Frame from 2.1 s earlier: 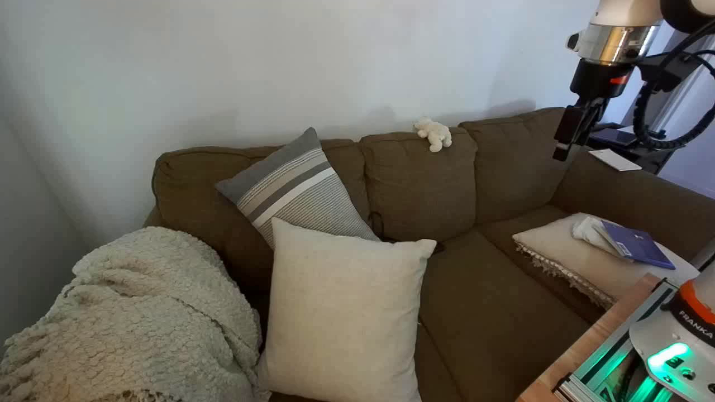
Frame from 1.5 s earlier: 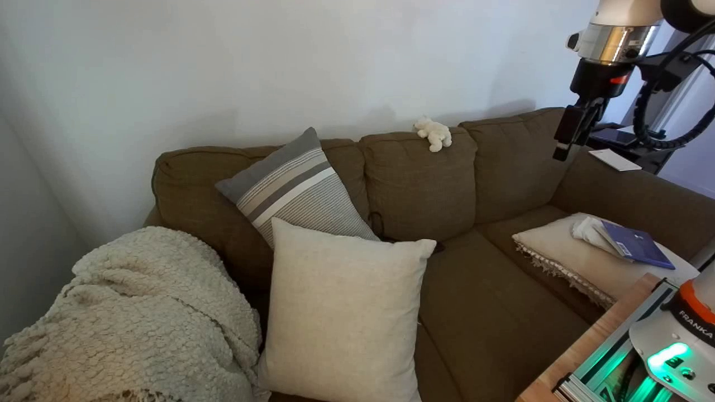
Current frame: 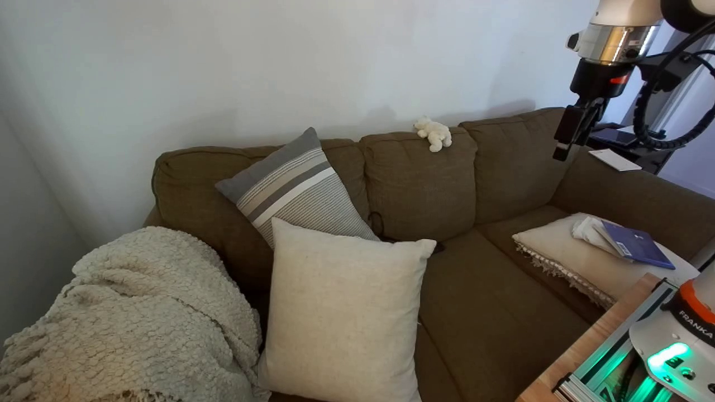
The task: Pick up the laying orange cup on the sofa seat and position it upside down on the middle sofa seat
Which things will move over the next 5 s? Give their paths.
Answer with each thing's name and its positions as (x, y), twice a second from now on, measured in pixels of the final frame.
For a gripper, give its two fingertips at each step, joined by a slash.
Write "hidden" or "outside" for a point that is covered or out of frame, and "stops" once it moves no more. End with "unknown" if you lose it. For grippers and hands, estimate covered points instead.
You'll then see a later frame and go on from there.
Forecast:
gripper: (577, 144)/(559, 159) (577, 144)/(559, 159) (577, 144)/(559, 159) (577, 144)/(559, 159) (577, 144)/(559, 159) (577, 144)/(559, 159) (577, 144)/(559, 159) (571, 146)/(553, 160) (548, 160)/(532, 169) (529, 178)/(515, 185) (523, 182)/(508, 189)

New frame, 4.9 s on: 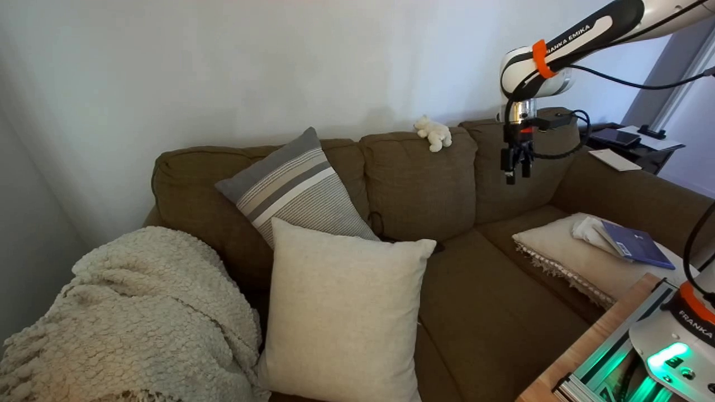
gripper: (526, 177)/(513, 184) (501, 227)/(482, 234) (473, 266)/(451, 271) (465, 252)/(441, 253) (460, 274)/(435, 267) (459, 281)/(434, 272) (434, 293)/(413, 281) (436, 315)/(413, 304) (420, 307)/(398, 292) (413, 316)/(391, 300) (408, 323)/(390, 311)

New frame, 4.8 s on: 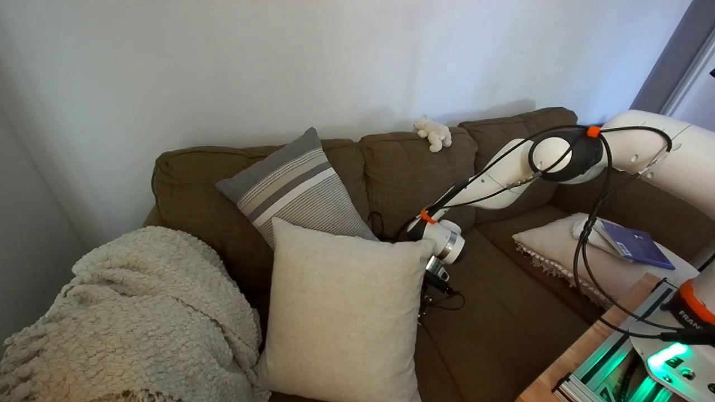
orange cup: hidden hidden hidden (437, 275) (457, 262) (474, 249) (491, 234) (500, 234) (494, 238) (495, 255) (488, 257)
gripper: (411, 321)/(390, 307) (406, 322)/(391, 312) (414, 318)/(399, 310) (444, 282)/(429, 274) (473, 261)/(459, 252) (481, 254)/(467, 245) (507, 228)/(496, 218) (523, 232)/(513, 221) (510, 239)/(501, 227) (514, 257)/(505, 246) (500, 258)/(488, 242)

